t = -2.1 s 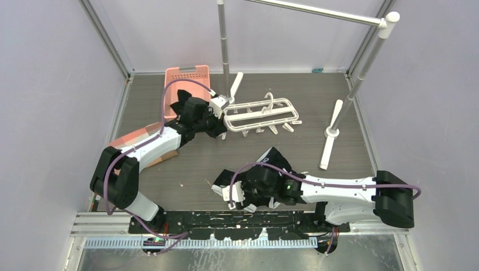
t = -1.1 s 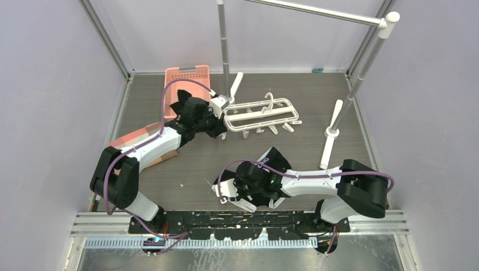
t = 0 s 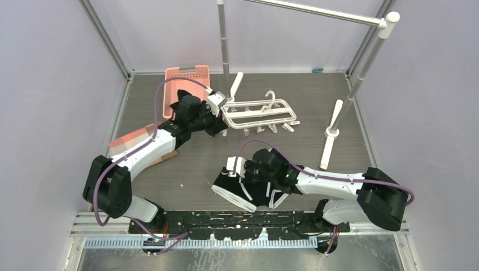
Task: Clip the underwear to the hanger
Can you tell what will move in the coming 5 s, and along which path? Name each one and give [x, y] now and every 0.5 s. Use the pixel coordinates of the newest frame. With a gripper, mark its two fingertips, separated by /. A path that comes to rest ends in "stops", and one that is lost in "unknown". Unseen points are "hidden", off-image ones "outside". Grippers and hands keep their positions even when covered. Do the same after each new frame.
white clip hanger: [259, 115] [258, 120] [256, 124] stops
robot's left gripper: [226, 125]/[226, 125] [227, 133]/[228, 133] [231, 139]/[232, 140] [225, 139]/[226, 140] [222, 139]/[223, 140] [221, 139]/[222, 140] [223, 140]/[224, 140] [227, 142]/[228, 143] [231, 147]/[231, 148] stops
robot's right gripper: [236, 172]/[236, 171] [237, 168]/[237, 168] [240, 167]/[240, 167] [235, 183]/[235, 180] [235, 189]/[233, 179] [234, 182]/[234, 178] [236, 178]/[236, 178] [234, 170]/[234, 169] [229, 161]/[229, 160] stops

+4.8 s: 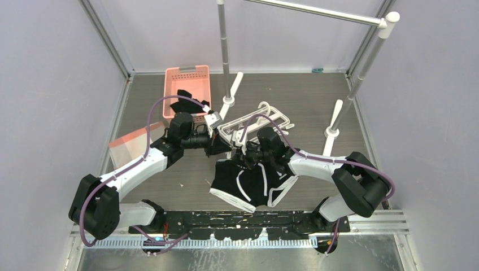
robot's left gripper: [231, 147]/[231, 148] [231, 147]/[231, 148] [230, 147]/[231, 148] [229, 147]/[229, 148] [229, 148]/[229, 149] [228, 146]/[231, 152] [228, 145]/[232, 153] [216, 134]/[229, 145] [197, 137]/[216, 142] [190, 143]/[211, 147] [183, 148]/[204, 153]
robot's right gripper: [231, 161]/[231, 161] [230, 158]/[230, 158] [230, 157]/[231, 156] [233, 156]/[233, 156] [234, 156]/[234, 156] [234, 155]/[234, 155] [233, 155]/[234, 155] [228, 154]/[229, 151] [236, 145]/[240, 138] [254, 129]/[267, 120] [256, 142]/[264, 124]

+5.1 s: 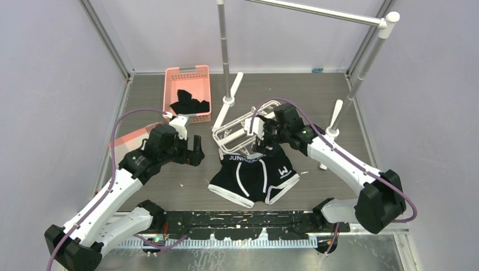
white clip hanger: [251, 127] [251, 127] [251, 127] [251, 128] [251, 131] [250, 134] stops
robot's right gripper: [256, 149]/[258, 130] [260, 155]/[256, 139] [252, 147]/[248, 134] [248, 147]/[246, 140] [244, 146]/[244, 141] [233, 150]/[233, 144] [243, 149]/[248, 136] [278, 142]/[295, 144] [288, 138]/[301, 145] [284, 136]/[294, 143] [281, 138]/[289, 145]

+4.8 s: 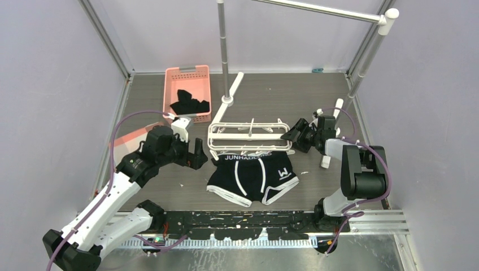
robot's left gripper: [188, 151]/[207, 158] [195, 144]/[212, 152] [216, 139]/[229, 155] [252, 142]/[256, 164] [266, 141]/[269, 160] [266, 140]/[269, 159] [264, 141]/[267, 161] [262, 145]/[264, 166] [262, 145]/[264, 166] [263, 149]/[264, 169] [265, 150]/[266, 170]
robot's right gripper: [282, 137]/[291, 145] [280, 138]/[286, 145] [281, 131]/[285, 136] [281, 131]/[286, 136] [283, 134]/[288, 138] [289, 141]/[298, 147] [287, 144]/[297, 152] [284, 142]/[293, 151] [281, 141]/[288, 149] [277, 139]/[281, 145] [279, 135]/[283, 138]

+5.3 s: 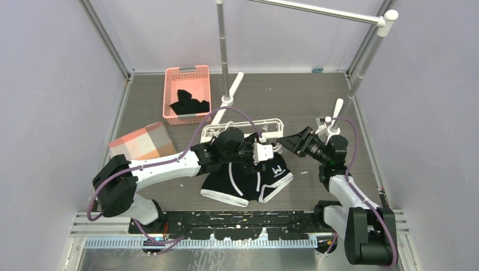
white clip hanger: [242, 135] [240, 137] [237, 138] [236, 139] [236, 140] [236, 141] [233, 144] [230, 148] [225, 151] stops
black underwear with white trim: [247, 177] [245, 176] [242, 175] [241, 175] [241, 175] [240, 175] [238, 176] [236, 177] stops
robot's left gripper: [264, 146]/[266, 166] [264, 150]/[265, 164] [263, 151]/[264, 164] [262, 149]/[263, 164] [262, 153]/[262, 163] [262, 157]/[262, 162] [262, 155]/[262, 160] [257, 158]/[256, 162] [248, 164]/[247, 169] [244, 167]/[243, 172] [243, 168]/[242, 172]
robot's right gripper: [277, 139]/[281, 143] [271, 144]/[275, 146] [269, 147]/[272, 149] [267, 149]/[271, 151] [267, 150]/[271, 151] [267, 150]/[270, 151] [267, 148]/[272, 149] [273, 147]/[283, 136] [267, 171]/[270, 151] [257, 178]/[257, 158] [251, 179]/[250, 158]

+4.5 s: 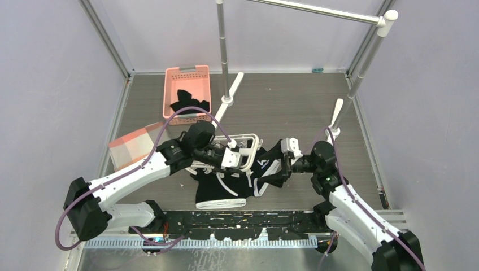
white clip hanger: [223, 153] [223, 153] [223, 153] [222, 153] [222, 153] [222, 153] [222, 153] [220, 148] [217, 142] [215, 139] [214, 139]
black underwear with white trim: [234, 178] [234, 178] [234, 178] [234, 178] [234, 178] [233, 178] [232, 178] [227, 176] [224, 173] [222, 171] [221, 170]
robot's left gripper: [245, 167]/[243, 172] [243, 168]/[242, 172] [243, 168]/[242, 173] [243, 168]/[242, 173] [243, 168]/[242, 173] [243, 168]/[242, 173] [243, 167]/[242, 172] [243, 152]/[243, 168] [235, 172]/[240, 189] [237, 167]/[248, 181] [244, 168]/[254, 180]
robot's right gripper: [257, 178]/[257, 158] [251, 179]/[251, 158] [248, 180]/[247, 160] [246, 179]/[245, 160] [244, 176]/[244, 162] [244, 169]/[244, 168] [246, 167]/[246, 165] [247, 161]/[247, 159] [247, 151]/[247, 149] [245, 145]/[246, 144] [245, 146]/[246, 144]

